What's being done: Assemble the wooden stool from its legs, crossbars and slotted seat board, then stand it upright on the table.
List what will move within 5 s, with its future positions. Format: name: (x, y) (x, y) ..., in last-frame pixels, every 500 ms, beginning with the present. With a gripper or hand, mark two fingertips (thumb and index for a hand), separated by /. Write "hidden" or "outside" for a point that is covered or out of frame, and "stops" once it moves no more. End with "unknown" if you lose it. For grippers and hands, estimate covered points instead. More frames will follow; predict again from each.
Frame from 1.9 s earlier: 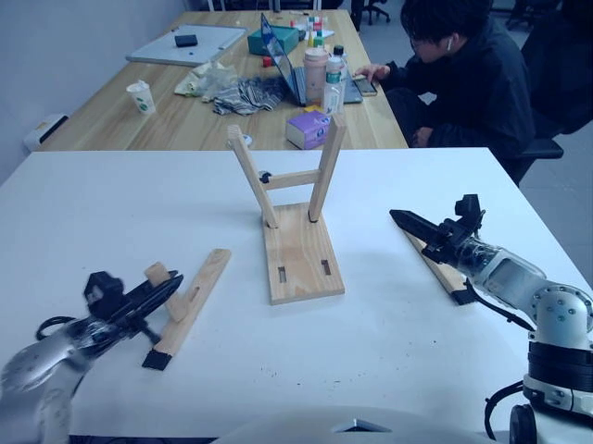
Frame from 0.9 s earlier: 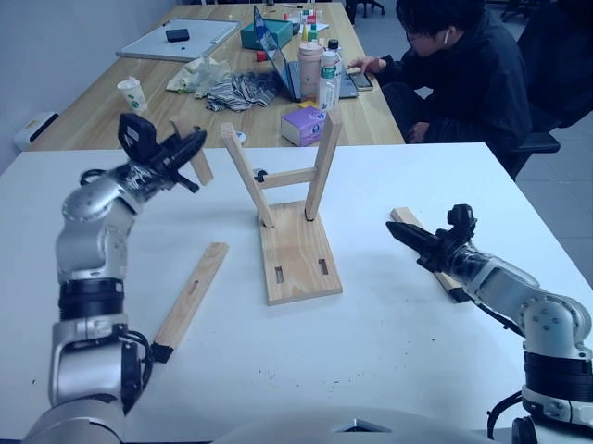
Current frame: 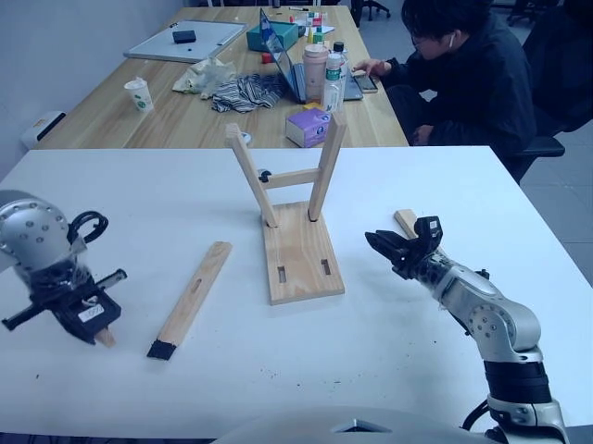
short wooden crossbar: (91, 324) (135, 309) (179, 294) (201, 248) (208, 196) (216, 193) (224, 191) (217, 198) (209, 197) (206, 190) (206, 199)
wooden leg with black tip: (190, 302) (206, 275) (222, 248) (230, 236) (232, 233) (232, 234) (232, 234) (227, 237) (223, 239) stops
left gripper: (91, 331)/(100, 331) (142, 310)/(148, 318) (193, 290)/(196, 305) (213, 236)/(218, 247) (213, 175)/(222, 176) (218, 175)/(226, 175) (222, 175)/(230, 173) (214, 182)/(222, 180) (205, 179)/(214, 177) (201, 170)/(211, 168) (200, 178)/(209, 176)
right gripper: (365, 233)/(376, 231) (365, 236)/(377, 234) (366, 239)/(377, 237) (366, 241)/(376, 239) (365, 242)/(375, 240) (362, 243)/(372, 240) stops
hand on the left: (366, 75)/(352, 70) (363, 74)/(349, 69) (361, 73)/(347, 67) (388, 78)/(377, 78) (425, 86)/(418, 95) (424, 84)/(417, 98) (424, 82)/(416, 101) (421, 82)/(414, 103) (420, 83)/(414, 103) (423, 80)/(418, 102) (425, 78)/(419, 99)
hand on the right: (416, 131)/(413, 141) (414, 130)/(411, 139) (412, 128)/(409, 138) (417, 113)/(414, 122) (424, 95)/(421, 102) stops

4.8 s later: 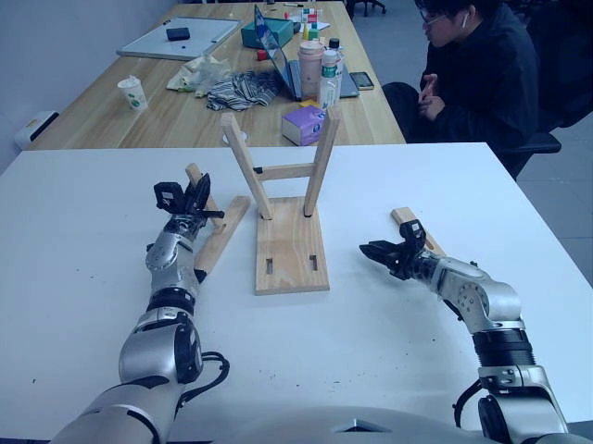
short wooden crossbar: (206, 197) (206, 202) (202, 211) (193, 220) (180, 222) (178, 231) (180, 232) (184, 235) stops
wooden leg with black tip: (221, 239) (220, 240) (216, 245) (208, 252) (199, 253) (197, 262) stops
left gripper: (199, 175)/(208, 173) (202, 182)/(210, 180) (199, 192)/(208, 190) (191, 201)/(200, 199) (185, 217)/(200, 216) (167, 218)/(198, 216) (171, 211)/(199, 212) (175, 216)/(191, 215) (175, 227)/(187, 225) (175, 244)/(194, 245) (183, 253)/(211, 261)
right gripper: (359, 246)/(369, 241) (359, 247)/(369, 243) (359, 248)/(368, 244) (359, 250)/(369, 245) (359, 248)/(369, 244) (360, 251)/(370, 246) (362, 255)/(372, 250) (363, 256)/(373, 251) (364, 257)/(374, 252) (366, 260)/(376, 256) (369, 266)/(380, 263)
hand on the left: (424, 77)/(420, 100) (426, 80)/(419, 98) (385, 79)/(373, 79) (362, 81)/(347, 75) (388, 67)/(381, 74) (423, 85)/(417, 102) (419, 87)/(417, 102) (418, 87)/(416, 103) (419, 87)/(417, 103) (425, 85)/(420, 103) (431, 83)/(422, 104)
hand on the right: (424, 98)/(419, 105) (424, 95)/(419, 102) (420, 101)/(415, 108) (416, 107)/(411, 114) (419, 101)/(415, 108) (425, 98)/(420, 105) (426, 96)/(421, 103) (427, 94)/(421, 102) (428, 93)/(422, 103) (429, 95)/(424, 105) (430, 97)/(424, 106)

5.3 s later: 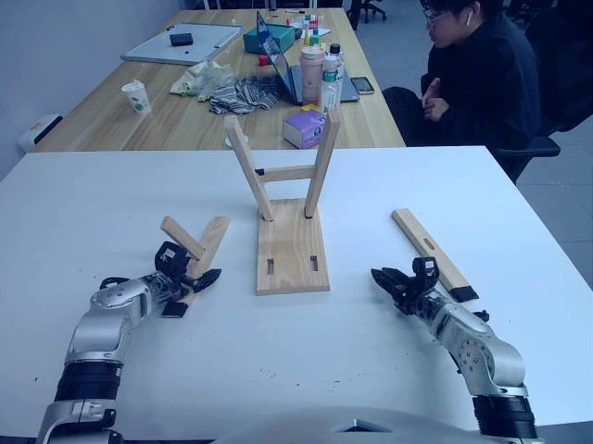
short wooden crossbar: (183, 238) (195, 237) (122, 55) (250, 47) (324, 51) (319, 56) (314, 62) (324, 136) (321, 186) (332, 204) (346, 214)
wooden leg with black tip: (196, 265) (205, 265) (178, 100) (306, 99) (385, 104) (381, 111) (377, 119) (377, 160) (359, 211) (373, 226) (396, 230)
slotted stool seat with attached leg pair: (289, 213) (289, 213) (289, 213) (289, 213) (289, 213) (289, 213) (289, 213) (289, 213) (289, 213) (308, 223) (326, 233)
left gripper: (188, 259)/(221, 270) (196, 260)/(217, 266) (167, 108)/(186, 113) (285, 111)/(302, 117) (353, 117)/(372, 126) (353, 121)/(371, 130) (354, 125)/(371, 133) (278, 173)/(290, 179) (247, 212)/(256, 216) (246, 220)/(256, 223) (249, 221)/(258, 224)
right gripper: (372, 269)/(383, 267) (376, 254)/(388, 253) (410, 201)/(423, 201) (396, 143)/(390, 152) (397, 79)/(369, 130) (386, 84)/(368, 127) (374, 89)/(367, 125) (358, 153)/(365, 160) (339, 212)/(349, 203) (352, 232)/(360, 216) (371, 240)/(377, 222)
hand on the left: (435, 81)/(423, 105) (435, 81)/(424, 105) (438, 77)/(426, 100) (438, 77)/(426, 100) (437, 81)/(426, 101) (434, 86)/(424, 102) (430, 91)/(421, 103) (428, 83)/(418, 101) (380, 78)/(368, 76) (399, 78)/(392, 83) (433, 75)/(430, 95)

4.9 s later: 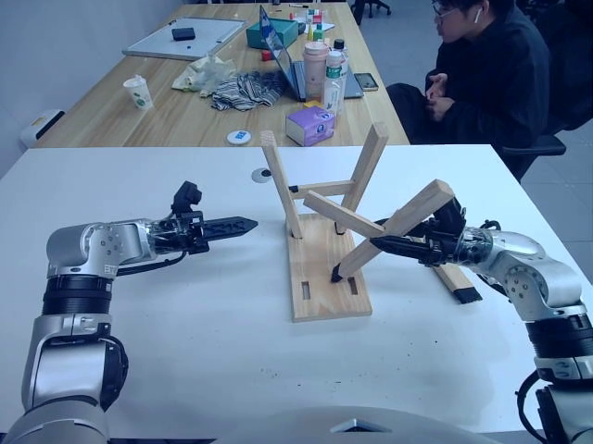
short wooden crossbar: (344, 215) (354, 214) (350, 245) (356, 253) (347, 252) (340, 255) stops
wooden leg with black tip: (393, 230) (409, 228) (408, 247) (415, 246) (404, 244) (396, 245) stops
wooden leg with black tip: (434, 255) (434, 255) (434, 255) (434, 255) (434, 255) (434, 255) (434, 255) (434, 255) (434, 255) (441, 252) (456, 167)
slotted stool seat with attached leg pair: (326, 233) (326, 233) (326, 233) (339, 230) (334, 232) (329, 232) (328, 231) (335, 227) stops
left gripper: (249, 221)/(258, 224) (247, 220)/(257, 223) (249, 222)/(258, 225) (250, 221)/(259, 224) (252, 223)/(261, 226) (254, 223)/(263, 226) (254, 223)/(263, 225) (230, 206)/(246, 208) (192, 183)/(219, 182) (195, 160)/(227, 161) (224, 89)/(256, 88)
right gripper: (369, 241)/(374, 222) (382, 240)/(386, 220) (382, 265)/(382, 241) (389, 267)/(385, 242) (381, 265)/(377, 241) (373, 267)/(369, 242) (368, 275)/(366, 250) (383, 286)/(395, 262) (412, 265)/(437, 247) (426, 263)/(451, 252) (440, 176)/(461, 163)
hand on the left: (430, 78)/(428, 97) (448, 63)/(438, 89) (462, 80)/(445, 100) (469, 89)/(454, 107) (445, 95)/(434, 111) (428, 96)/(419, 113) (419, 96)/(410, 113) (430, 93)/(420, 111) (415, 91)/(408, 103) (366, 77)/(352, 70) (399, 80)/(388, 81)
hand on the right: (433, 98)/(427, 106) (443, 86)/(433, 95) (451, 95)/(439, 104) (457, 104)/(446, 110) (436, 108)/(430, 117) (423, 110)/(418, 120) (415, 110)/(410, 120) (426, 108)/(422, 118) (430, 113)/(427, 123) (417, 114)/(414, 123) (424, 108)/(419, 117)

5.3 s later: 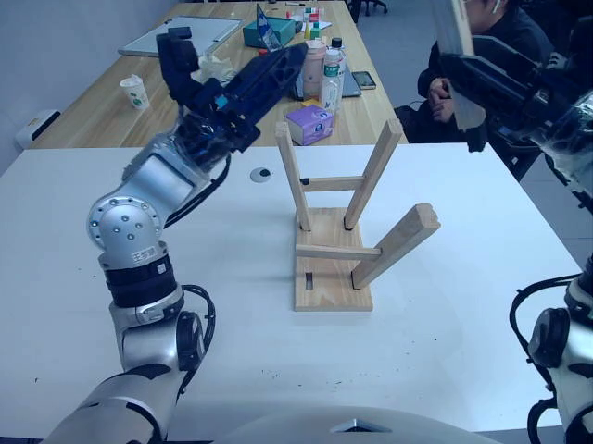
short wooden crossbar: (337, 253) (337, 253) (337, 253) (337, 253) (337, 253) (337, 253) (337, 253) (338, 250) (339, 247) (341, 244) (345, 240)
wooden leg with black tip: (394, 246) (394, 246) (394, 246) (394, 246) (394, 246) (394, 246) (394, 246) (394, 245) (393, 242) (394, 238) (397, 233)
wooden leg with black tip: (461, 46) (421, 64) (381, 81) (317, 87) (254, 97) (257, 157) (260, 217) (270, 238) (284, 234) (295, 232) (299, 230)
left gripper: (283, 51)/(307, 43) (312, 46)/(341, 35) (341, 42)/(375, 27) (314, 53)/(342, 43) (263, 83)/(280, 83) (268, 143)/(279, 150) (272, 203)/(277, 217) (284, 227)/(286, 245) (301, 227)/(301, 248) (308, 233)/(309, 255) (303, 248)/(305, 270)
right gripper: (438, 58)/(463, 38) (412, 92)/(432, 66) (386, 125)/(401, 94) (392, 131)/(402, 98) (415, 121)/(422, 87) (422, 118)/(430, 88) (430, 115)/(439, 89) (432, 117)/(443, 92) (430, 122)/(442, 98) (427, 129)/(441, 105) (421, 138)/(437, 117)
hand on the left: (448, 85)/(443, 99) (473, 83)/(469, 99) (498, 81)/(495, 98) (500, 80)/(496, 95) (485, 82)/(478, 93) (464, 91)/(457, 103) (444, 99)/(437, 114) (430, 101)/(424, 116) (421, 97)/(416, 112) (418, 94)/(412, 108) (423, 91)/(414, 107)
hand on the right: (439, 102)/(433, 112) outside outside outside outside outside (427, 117)/(423, 128) (425, 114)/(419, 124) (420, 108)/(414, 117) stops

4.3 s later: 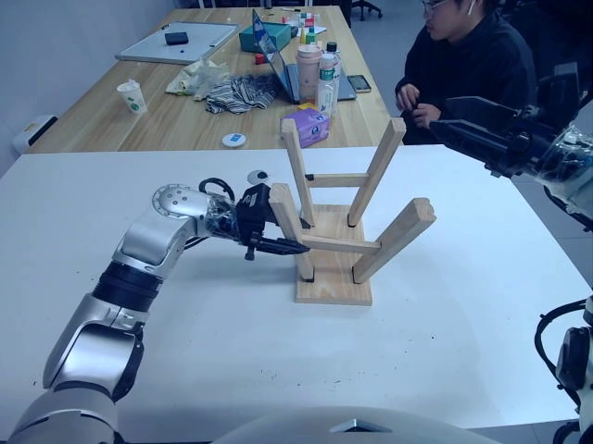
short wooden crossbar: (340, 245) (344, 242) (347, 239) (352, 236) (354, 237) (352, 237) (363, 254) (382, 255) (401, 221) (402, 220) (389, 216)
wooden leg with black tip: (393, 241) (396, 235) (399, 230) (404, 227) (406, 228) (404, 228) (405, 234) (406, 224) (409, 192) (410, 191) (389, 209)
wooden leg with black tip: (293, 232) (297, 231) (301, 230) (307, 228) (309, 228) (308, 229) (326, 265) (363, 285) (402, 251) (403, 249) (395, 222)
slotted stool seat with attached leg pair: (338, 222) (340, 218) (341, 215) (345, 212) (347, 213) (346, 213) (328, 235) (315, 249) (327, 232) (329, 232) (326, 236)
left gripper: (310, 227)/(310, 249) (305, 242)/(306, 264) (299, 258)/(302, 279) (281, 276)/(287, 299) (252, 248)/(265, 269) (256, 240)/(271, 261) (243, 234)/(259, 254) (239, 233)/(253, 255) (276, 241)/(284, 265) (292, 242)/(299, 259) (288, 245)/(295, 255)
right gripper: (429, 125)/(442, 101) (423, 134)/(438, 112) (417, 143)/(435, 123) (439, 123)/(460, 111) (354, 250)/(369, 226) (306, 269)/(325, 250) (317, 297)/(336, 275) (345, 315)/(362, 290) (365, 282)/(375, 264) (363, 276)/(367, 262) (364, 257)/(370, 248)
hand on the left: (416, 95)/(410, 109) (421, 92)/(413, 107) (426, 89)/(416, 106) (433, 88)/(420, 108) (435, 91)/(422, 112) (435, 91)/(422, 113) (435, 92)/(423, 113) (437, 92)/(424, 114) (436, 92)/(422, 112) stops
hand on the right: (418, 105)/(411, 113) (417, 106)/(411, 114) (417, 107)/(411, 115) (419, 110)/(414, 118) (423, 113)/(418, 122) (423, 112)/(418, 121) (423, 112)/(418, 122) (425, 113)/(419, 122) (423, 110)/(417, 119) (422, 109)/(416, 118) (423, 105)/(417, 114)

